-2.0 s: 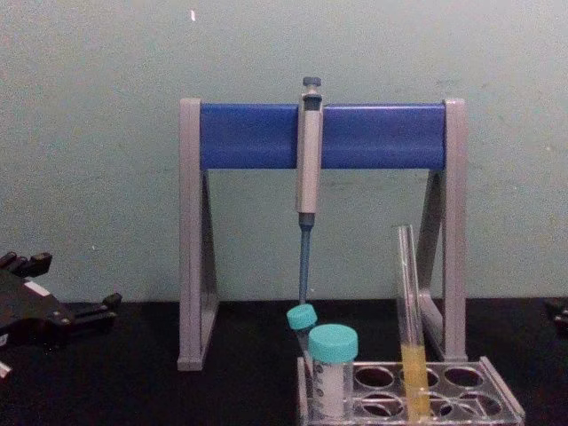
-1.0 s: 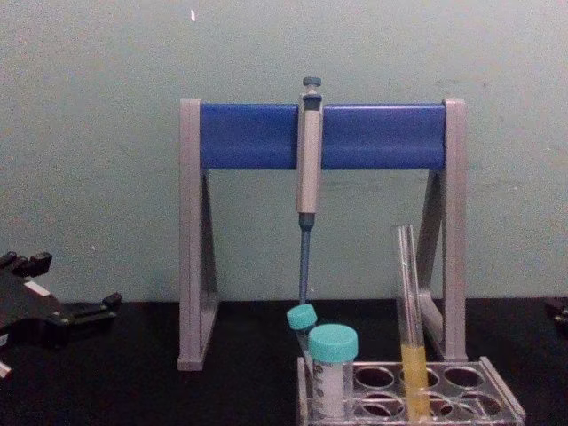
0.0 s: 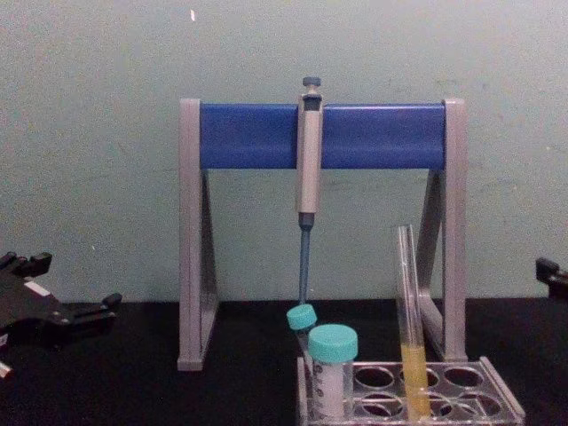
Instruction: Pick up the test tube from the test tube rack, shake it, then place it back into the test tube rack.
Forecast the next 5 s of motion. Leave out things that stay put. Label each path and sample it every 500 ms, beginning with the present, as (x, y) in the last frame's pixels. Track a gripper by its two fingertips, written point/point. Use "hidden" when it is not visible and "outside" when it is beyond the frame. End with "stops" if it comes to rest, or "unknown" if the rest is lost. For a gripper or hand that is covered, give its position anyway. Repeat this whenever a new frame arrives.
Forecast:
glass test tube with yellow liquid: (412, 332) (412, 332) (412, 332) (412, 332) (412, 332) (412, 332) (412, 332) (412, 332) (414, 331) (415, 328) (412, 304)
robot's right gripper: (541, 264)/outside (481, 242)/(540, 212) (424, 261)/(476, 233) (387, 274)/(437, 248) (376, 286)/(424, 262) (378, 286)/(426, 263) (378, 285)/(426, 263) (387, 280)/(415, 266) (398, 276)/(410, 270) (398, 276)/(410, 271) (393, 250)/(404, 246)

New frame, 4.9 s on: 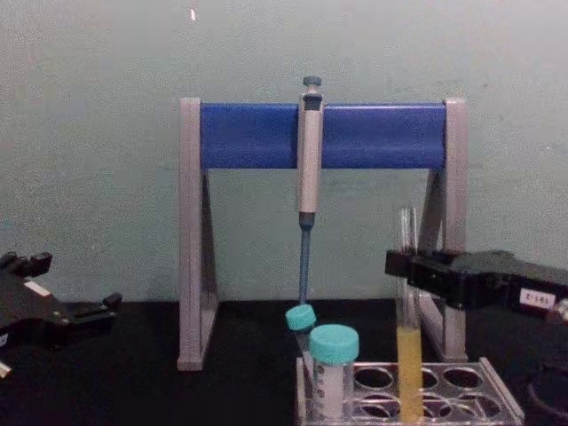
glass test tube with yellow liquid: (408, 319) (427, 247) (436, 212) (461, 200) (510, 224) (517, 210) (472, 202) (487, 220) (496, 215) (466, 208) (484, 214)
robot's right gripper: (393, 260)/(404, 255) (415, 187)/(427, 183) (454, 139)/(468, 135) (420, 130)/(431, 127) (472, 168)/(480, 163) (512, 144)/(524, 139) (451, 128)/(462, 127) (471, 161)/(480, 157) (486, 151)/(499, 146) (445, 146)/(457, 142) (468, 152)/(478, 149)

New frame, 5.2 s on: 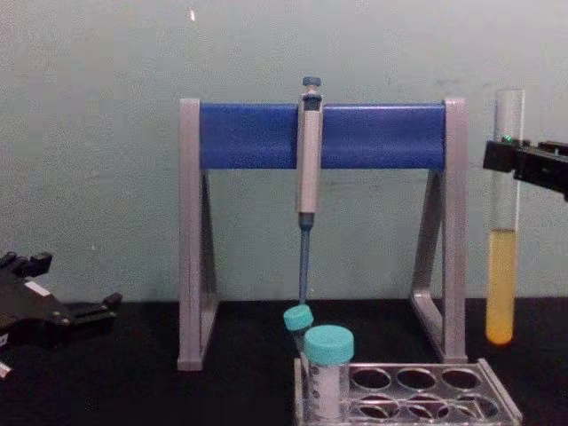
glass test tube with yellow liquid: (504, 217) (500, 213) (496, 210) (492, 207) (458, 218) (441, 238) (427, 259) (415, 280) (414, 298) (410, 312) (409, 321)
robot's right gripper: (490, 150)/(501, 146) (472, 141)/(485, 137) (460, 144)/(470, 141) (479, 145)/(491, 141) (450, 151)/(461, 148) (414, 183)/(425, 179) (404, 207)/(414, 203) (401, 222)/(412, 217) (398, 237)/(408, 232) (392, 253)/(402, 248) (391, 263)/(402, 257)

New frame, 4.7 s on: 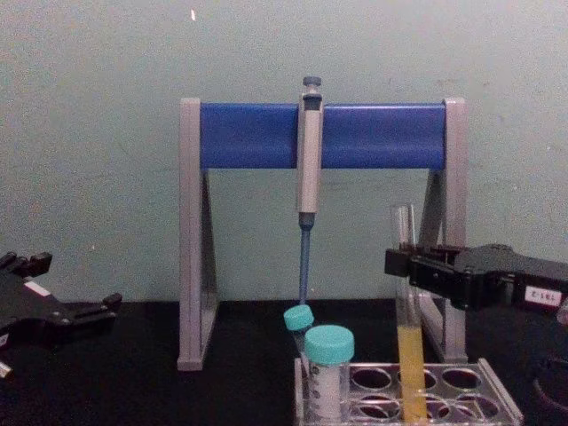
glass test tube with yellow liquid: (408, 318) (409, 324) (407, 329) (409, 332) (411, 334) (409, 334) (404, 334) stops
robot's right gripper: (391, 258)/(401, 252) (391, 266)/(401, 260) (389, 275)/(399, 269) (389, 280)/(399, 274) (391, 280)/(401, 274) (391, 279)/(401, 273) (378, 285)/(407, 268) (373, 289)/(415, 265) (407, 173)/(460, 151) (478, 230)/(545, 209) (486, 311)/(550, 293)

